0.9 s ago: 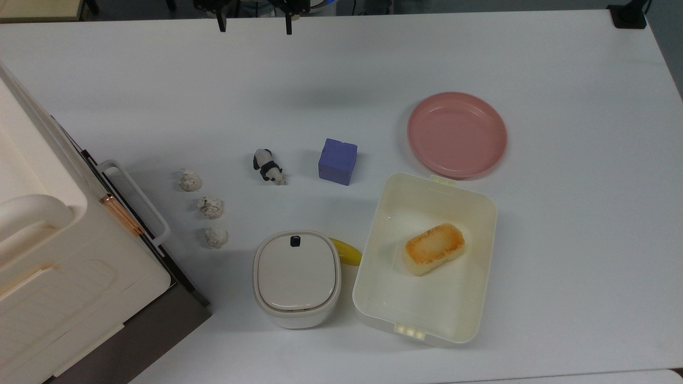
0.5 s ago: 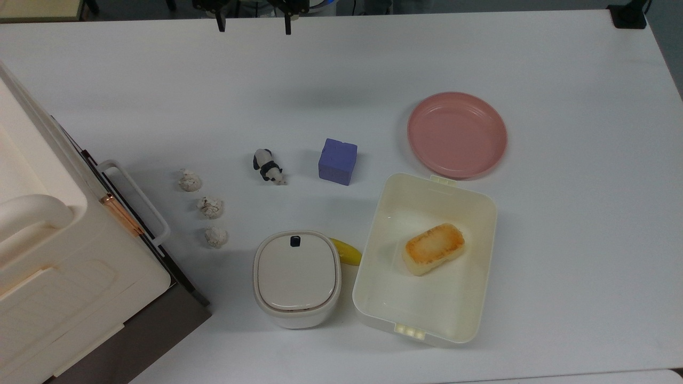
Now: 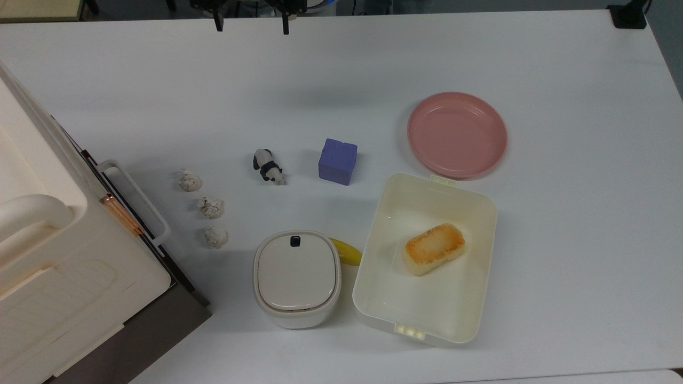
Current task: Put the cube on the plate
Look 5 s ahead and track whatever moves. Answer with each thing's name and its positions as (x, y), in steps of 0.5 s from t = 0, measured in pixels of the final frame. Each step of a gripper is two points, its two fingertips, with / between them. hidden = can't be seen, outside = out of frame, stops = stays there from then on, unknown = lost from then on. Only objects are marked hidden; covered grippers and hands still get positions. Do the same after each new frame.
blue cube: (337, 161) (337, 161) (337, 161) (337, 161) (337, 161) (337, 161) (337, 161) (335, 162) (366, 143) (428, 113) (454, 127)
black two-finger gripper: (220, 31)/(286, 34) (220, 31)/(286, 34) (225, 37)/(291, 40) (235, 47)/(299, 49) (253, 72)/(314, 77) (295, 128)/(349, 138) (308, 156)/(357, 166) (318, 163)/(352, 169) (350, 143)/(383, 146) (410, 114)/(445, 114) (433, 122)/(472, 125)

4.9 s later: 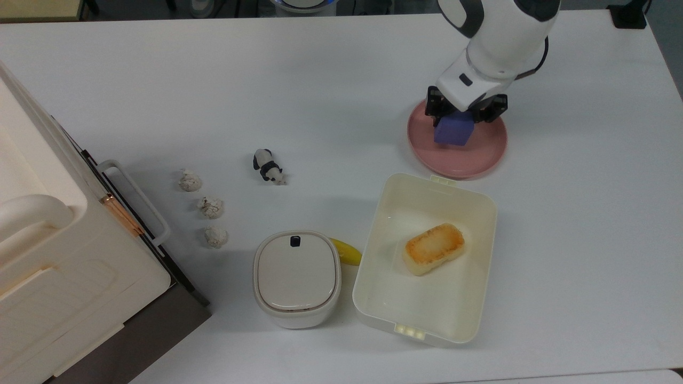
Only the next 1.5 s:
blue cube: (455, 125) (449, 138) stops
black two-finger gripper: (435, 126)/(472, 127) (423, 105)/(474, 113) (301, 54)/(363, 60) (227, 55)/(290, 63)

